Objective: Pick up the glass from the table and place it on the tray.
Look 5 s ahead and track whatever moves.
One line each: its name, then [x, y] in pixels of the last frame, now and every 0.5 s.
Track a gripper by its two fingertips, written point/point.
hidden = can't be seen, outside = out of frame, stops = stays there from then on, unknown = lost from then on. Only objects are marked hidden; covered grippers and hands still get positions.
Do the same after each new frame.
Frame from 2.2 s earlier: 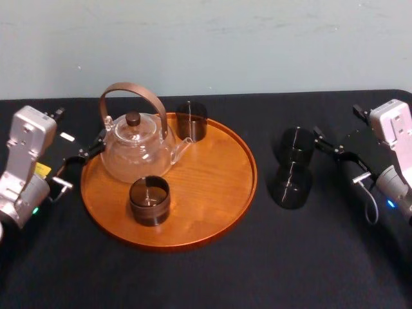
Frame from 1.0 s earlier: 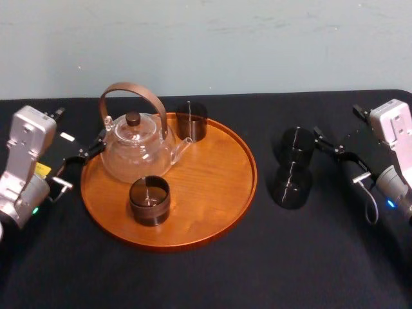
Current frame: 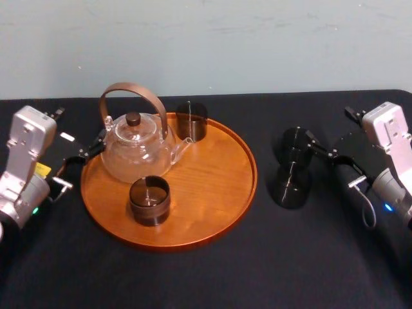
robot's right gripper: [309, 129]/[346, 108] [298, 141]/[334, 117] [297, 161]/[332, 138] [293, 175]/[326, 153] [290, 179]/[323, 158] [289, 185]/[321, 164] [288, 189]/[318, 169] [286, 192]/[316, 173] [282, 189]/[312, 171] [273, 188]/[301, 170] [270, 189]/[298, 171]

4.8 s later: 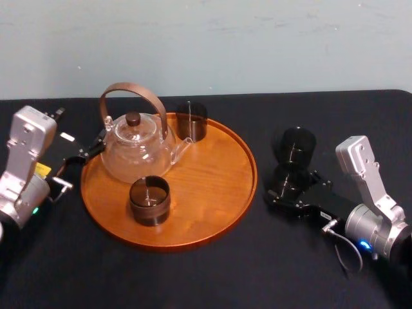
smoky glass cup: [290, 185] [290, 184] [290, 184] [292, 179] [284, 170] [263, 166] [244, 170] [227, 176] [220, 181] [216, 183] [215, 186]
robot's right gripper: [270, 189]/[298, 171] [271, 188]/[297, 171] [272, 188]/[297, 171] [274, 183]/[300, 167] [266, 175]/[292, 155] [245, 173]/[271, 153] [223, 176]/[248, 155] [208, 184]/[232, 162] [201, 189]/[225, 167] [197, 190]/[221, 168] [196, 192]/[220, 170]

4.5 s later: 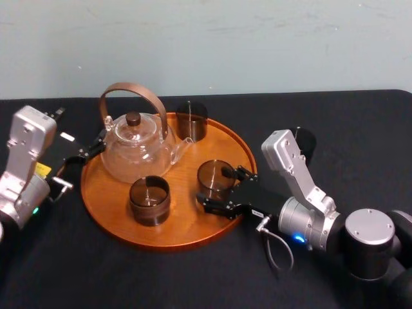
robot's right gripper: [197, 190]/[221, 168] [196, 192]/[220, 170] [196, 193]/[222, 168] [207, 185]/[234, 160] [227, 179]/[255, 153] [245, 169]/[274, 145] [262, 162]/[292, 142] [276, 168]/[308, 150] [300, 153]/[334, 139] [308, 145]/[342, 131] [308, 147]/[342, 133]

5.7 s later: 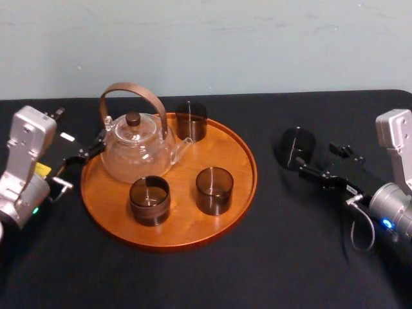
smoky glass cup: [297, 149] [297, 149] [297, 149] [297, 149] [297, 149] [297, 149] [297, 149] [297, 146] [296, 139] [283, 135] [271, 132]
robot's right gripper: [298, 156]/[331, 143] [299, 151]/[331, 138] [292, 150]/[323, 138] [289, 151]/[320, 139] [285, 148]/[316, 136] [284, 144]/[314, 132] [285, 143]/[314, 132] [286, 142]/[313, 132] [286, 133]/[313, 121] [277, 129]/[305, 114] [262, 128]/[290, 112]

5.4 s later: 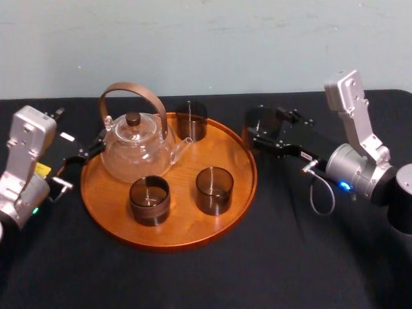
smoky glass cup: [261, 129] [251, 130] [241, 131] [234, 135] [230, 138] [229, 142] [229, 146] stops
robot's right gripper: [251, 126]/[277, 109] [241, 125]/[265, 106] [230, 129]/[253, 110] [224, 133]/[246, 114] [219, 137]/[241, 118] [219, 138]/[242, 119] [218, 139]/[243, 118] [222, 134]/[247, 114] [236, 121]/[263, 99] [265, 124]/[294, 101] [287, 135]/[318, 115]

